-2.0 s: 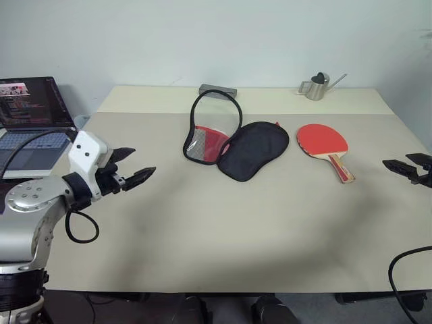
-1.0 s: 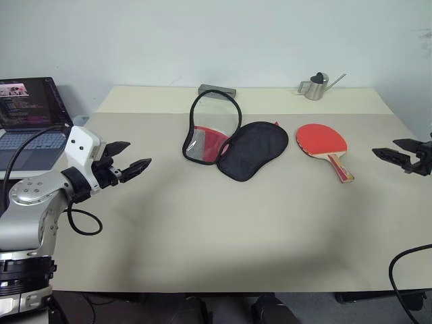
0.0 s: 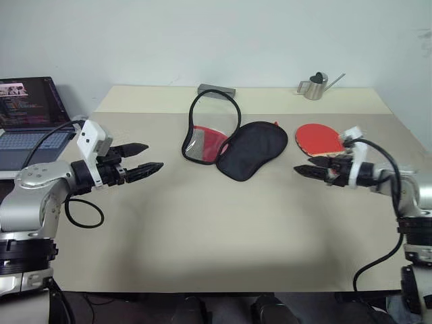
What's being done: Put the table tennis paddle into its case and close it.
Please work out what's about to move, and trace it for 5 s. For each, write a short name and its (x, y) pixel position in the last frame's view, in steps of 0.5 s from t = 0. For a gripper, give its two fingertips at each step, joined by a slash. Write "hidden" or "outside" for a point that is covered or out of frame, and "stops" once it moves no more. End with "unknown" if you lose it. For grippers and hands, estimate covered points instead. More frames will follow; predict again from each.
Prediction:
red and black paddle case: (234, 140) (233, 139) (232, 138) (232, 140) (242, 152) (251, 157) stops
left gripper: (149, 146)/(163, 164) (167, 144)/(177, 164) (171, 147)/(180, 167) (178, 160)/(184, 182) (190, 172)/(194, 196) (196, 177)/(199, 202) (201, 177)/(204, 202) (206, 173)/(210, 198) (219, 160)/(223, 185) stops
right gripper: (308, 159)/(294, 168) (263, 167)/(250, 171) (253, 166)/(242, 165) (257, 169)/(253, 166) (274, 178)/(271, 176) (290, 178)/(286, 178) (302, 170)/(294, 172) (343, 148)/(321, 157) (348, 157)/(325, 163) (340, 159)/(320, 165) (343, 161)/(333, 163)

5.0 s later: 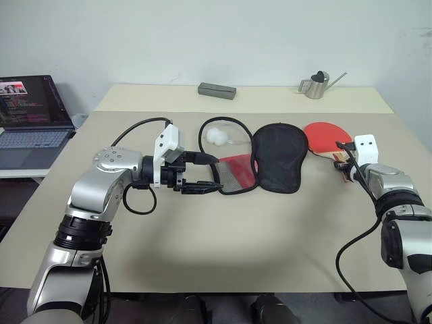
red table tennis paddle: (329, 144) (308, 139) (287, 134) (279, 140) (279, 145) (278, 146) (278, 147) (280, 147) (281, 147) stops
left gripper: (219, 161)/(223, 186) (210, 158)/(214, 182) (200, 155)/(205, 179) (197, 150)/(203, 175) (196, 144)/(203, 169) (196, 144)/(203, 169) (190, 142)/(199, 165) (181, 145)/(191, 165) (179, 145)/(190, 162) (183, 148)/(196, 162) (197, 147)/(211, 158)
right gripper: (343, 161)/(333, 163) (321, 157)/(312, 159) (299, 153)/(290, 155) (289, 159)/(280, 160) (285, 164)/(275, 165) (287, 163)/(275, 166) (294, 138)/(272, 140) (303, 135)/(285, 144) (308, 132)/(294, 148) (311, 130)/(301, 150) (313, 130)/(303, 150)

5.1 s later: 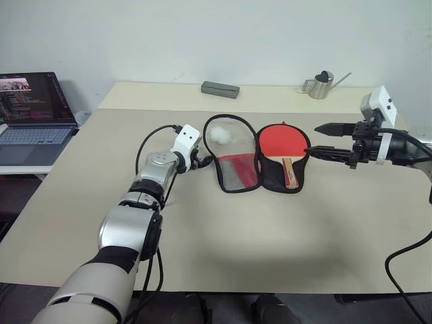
red and black paddle case: (257, 155) (269, 153) (285, 156) (282, 156) (280, 156) (280, 156) (280, 156) (279, 156) (279, 158) stops
left gripper: (200, 146)/(215, 157) (228, 140)/(243, 151) (273, 144)/(288, 158) (248, 143)/(258, 161) (217, 138)/(223, 161) (206, 127)/(214, 151) (205, 131)/(211, 155) (207, 132)/(212, 157) (202, 143)/(205, 168) (202, 153)/(204, 180) (203, 153)/(205, 179)
right gripper: (314, 130)/(304, 150) (324, 135)/(312, 156) (337, 142)/(323, 163) (323, 146)/(307, 161) (308, 150)/(292, 159) (305, 153)/(290, 156) (300, 162)/(289, 161) (296, 166)/(287, 165) (290, 170)/(285, 169) stops

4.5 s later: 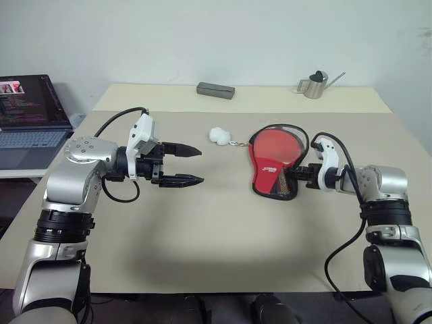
red table tennis paddle: (277, 152) (278, 152) (279, 152) (279, 152) (276, 152) (271, 152) (271, 152) (270, 154) (269, 158) (269, 171) (272, 185)
red and black paddle case: (277, 161) (277, 161) (277, 161) (278, 161) (275, 161) (270, 160) (270, 160) (270, 162) (269, 167) (270, 182) (273, 197)
white plush zipper charm: (221, 136) (221, 136) (221, 136) (220, 136) (218, 137) (213, 138) (213, 138) (214, 138) (216, 138) (222, 141) (228, 149)
left gripper: (202, 153)/(204, 180) (203, 153)/(205, 179) (204, 153)/(206, 179) (204, 152)/(207, 178) (204, 152)/(207, 178) (204, 153)/(207, 180) (204, 154)/(207, 180) (198, 163)/(201, 190) (194, 171)/(195, 199) (195, 178)/(194, 207) (197, 193)/(192, 225)
right gripper: (289, 173)/(284, 172) (291, 172)/(285, 171) (294, 171)/(285, 169) (301, 172)/(286, 165) (300, 172)/(286, 164) (293, 169)/(279, 164) (284, 169)/(276, 167) (280, 173)/(275, 172) (278, 179)/(274, 178) (278, 195)/(274, 194) (283, 212)/(279, 211)

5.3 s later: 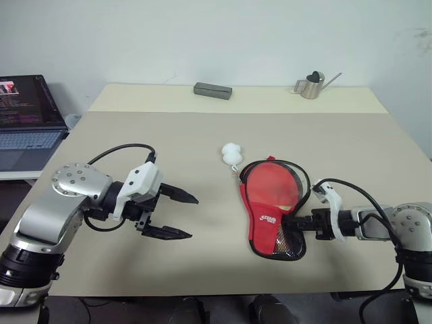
red table tennis paddle: (274, 195) (271, 212) (275, 217) stops
red and black paddle case: (275, 208) (273, 228) (277, 236) stops
white plush zipper charm: (232, 155) (233, 167) (236, 172) stops
left gripper: (198, 202)/(192, 236) (208, 215)/(198, 252) (211, 221)/(200, 259) (210, 224)/(200, 261) (209, 218)/(203, 253) (199, 188)/(202, 216) (177, 170)/(187, 193) (179, 164)/(192, 185) (188, 159)/(200, 181) (201, 157)/(214, 176) (216, 156)/(230, 172)
right gripper: (286, 223)/(281, 223) (285, 244)/(281, 246) (290, 252)/(286, 254) (292, 253)/(286, 255) (300, 216)/(291, 229) (294, 187)/(282, 207) (274, 180)/(263, 204) (261, 184)/(251, 206) (259, 192)/(250, 214) (257, 193)/(248, 216) (254, 191)/(245, 215)

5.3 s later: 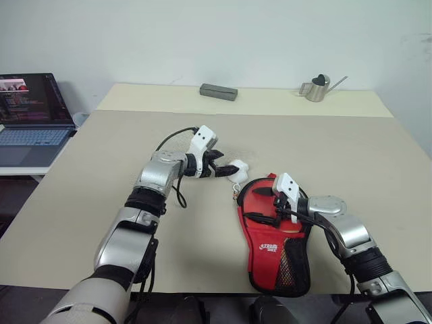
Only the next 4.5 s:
white plush zipper charm: (238, 172) (239, 173) (240, 173) (242, 174) (245, 170) (251, 165) (258, 164) (261, 160) (256, 161) (252, 161)
left gripper: (224, 155)/(239, 169) (227, 164)/(241, 175) (230, 169)/(243, 177) (234, 173)/(244, 179) (238, 168)/(248, 174) (245, 163)/(255, 169) (252, 162)/(261, 167) (257, 158)/(264, 163) (254, 160)/(261, 164) (251, 159)/(258, 163)
right gripper: (252, 190)/(243, 215) (256, 192)/(246, 216) (260, 194)/(250, 217) (265, 196)/(254, 219) (263, 194)/(252, 217) (263, 193)/(252, 215) (267, 196)/(255, 219) (272, 205)/(259, 227) (272, 209)/(258, 233) (271, 213)/(257, 237)

